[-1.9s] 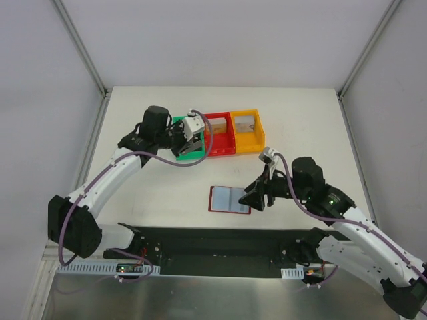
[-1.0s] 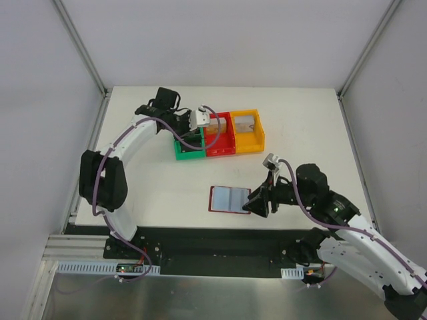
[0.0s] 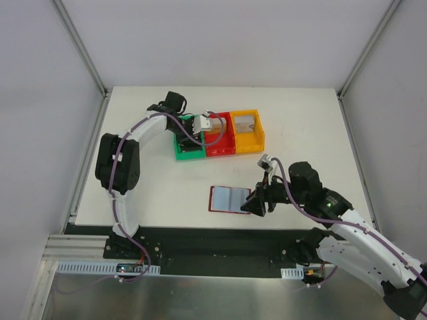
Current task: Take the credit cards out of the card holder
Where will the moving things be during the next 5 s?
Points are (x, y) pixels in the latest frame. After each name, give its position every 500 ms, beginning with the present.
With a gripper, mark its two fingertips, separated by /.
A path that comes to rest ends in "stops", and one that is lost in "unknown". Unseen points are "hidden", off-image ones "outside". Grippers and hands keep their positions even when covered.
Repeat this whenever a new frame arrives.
robot's left gripper: (195, 141)/(195, 142) (196, 141)/(196, 142) (195, 138)/(195, 138) (194, 136)/(194, 136) (195, 134)/(195, 134) (194, 132)/(194, 133) (193, 129)/(193, 131) (192, 123)/(192, 126) (205, 116)/(206, 120) (196, 146)/(215, 160) (206, 186)/(222, 188)
robot's right gripper: (241, 207)/(246, 199) (241, 207)/(246, 199) (240, 207)/(246, 199) (240, 207)/(246, 199) (239, 207)/(245, 199) (239, 207)/(245, 199) (238, 206)/(244, 198) (238, 205)/(243, 198) (238, 204)/(244, 196) (244, 195)/(256, 190) (251, 199)/(262, 199)

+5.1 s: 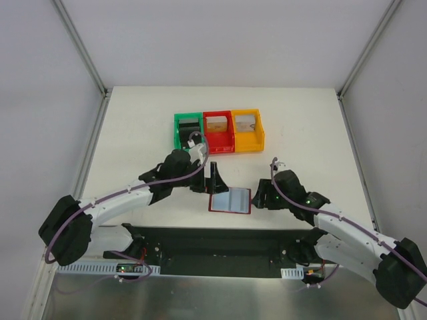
red card holder: (230, 200) (230, 200) (230, 200) (229, 200) (231, 199) (234, 195) (234, 197) (234, 197) (235, 197) (239, 193) (241, 190)
robot's left gripper: (211, 185)/(228, 187) (212, 189)/(227, 185) (222, 197)/(237, 197) (220, 197)/(235, 197) (212, 193)/(232, 194) (211, 191)/(229, 190) (226, 191)/(238, 192) (232, 195)/(243, 198) (235, 197)/(247, 202) (234, 195)/(246, 200) (232, 191)/(245, 195)
robot's right gripper: (253, 201)/(264, 201) (256, 200)/(266, 201) (256, 202)/(259, 202) (255, 201)/(257, 201) (257, 193)/(257, 193) (252, 194)/(252, 194) (255, 198)/(255, 198) stops

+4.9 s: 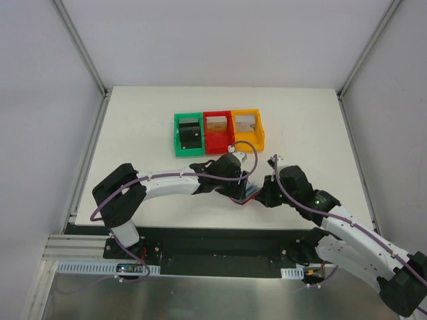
red card holder: (241, 190) (241, 190) (241, 191) (242, 191) (243, 191) (243, 190) (243, 190) (240, 191) (236, 192) (230, 193) (230, 194)
robot's left gripper: (232, 191)/(245, 196) (231, 189)/(245, 194) (236, 194)/(247, 199) (236, 195)/(244, 198) (231, 190)/(241, 194) (221, 181)/(232, 184) (231, 172)/(242, 177) (233, 181)/(237, 182) (227, 187)/(228, 187) (215, 194)/(215, 194) (215, 196)/(216, 196)
robot's right gripper: (257, 197)/(257, 197) (257, 197)/(257, 197) (258, 197)/(258, 197) (261, 199)/(261, 199) (261, 200)/(261, 200) (261, 199)/(261, 199) (260, 200)/(260, 200) (260, 200)/(260, 200) (258, 199)/(258, 199) (255, 197)/(255, 197) (248, 196)/(253, 196)

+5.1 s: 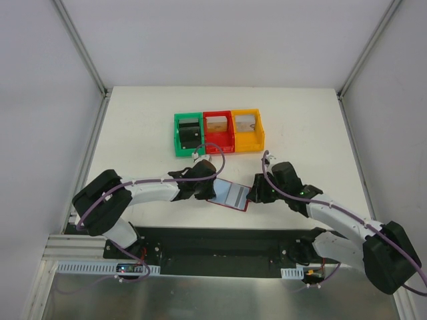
robot's left gripper: (215, 196)/(216, 196) (215, 196)/(216, 196) (215, 197)/(216, 197) (214, 199)/(215, 199) (216, 199)/(216, 199) (217, 200)/(217, 200) (213, 201)/(216, 201) (211, 192)/(224, 193) (224, 192)/(237, 194) (226, 192)/(236, 194) (221, 191)/(232, 193)
robot's right gripper: (247, 196)/(254, 196) (246, 201)/(254, 201) (249, 200)/(250, 200) (250, 194)/(250, 194) (245, 192)/(247, 192) (241, 188)/(242, 188) stops

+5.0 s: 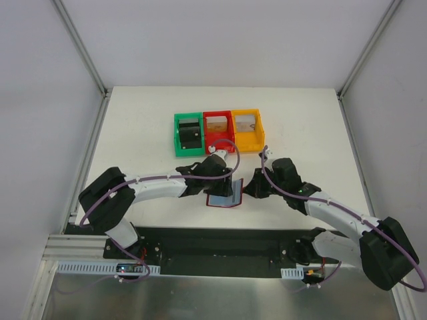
robot's left gripper: (221, 191)/(232, 193) (224, 191)/(236, 193) (226, 191)/(237, 194) (221, 191)/(230, 193) (223, 189)/(236, 191) (227, 189)/(239, 192) (227, 189)/(236, 191) (225, 188)/(235, 191) (213, 183)/(225, 186) (220, 189)/(227, 191) (222, 189)/(230, 191)
robot's right gripper: (243, 190)/(243, 190) (243, 191)/(243, 191) (243, 190)/(243, 190) (242, 189)/(242, 189) (242, 189)/(242, 189) (242, 190)/(242, 190) (242, 190)/(242, 190) (242, 190)/(242, 190) (242, 190)/(242, 190) (242, 189)/(243, 189) (245, 190)/(252, 188)

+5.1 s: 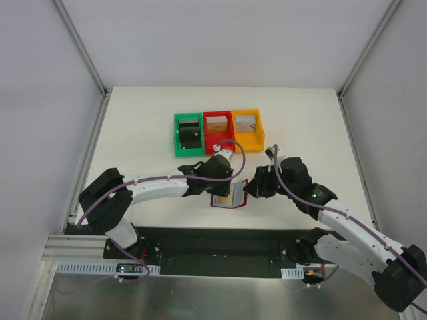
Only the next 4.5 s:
robot's left gripper: (222, 189)/(230, 191) (208, 193)/(216, 194) (217, 189)/(224, 190) (221, 191)/(224, 191) (221, 192)/(224, 192) (222, 192)/(224, 192) (222, 192)/(224, 192) (222, 192)/(224, 192) (217, 190)/(220, 190) (215, 191)/(217, 191)
robot's right gripper: (244, 188)/(251, 186) (232, 191)/(237, 189) (237, 197)/(239, 196) (240, 197)/(242, 197) (236, 194)/(241, 193) (233, 194)/(237, 194) (231, 193)/(235, 194) (230, 192)/(232, 193) stops

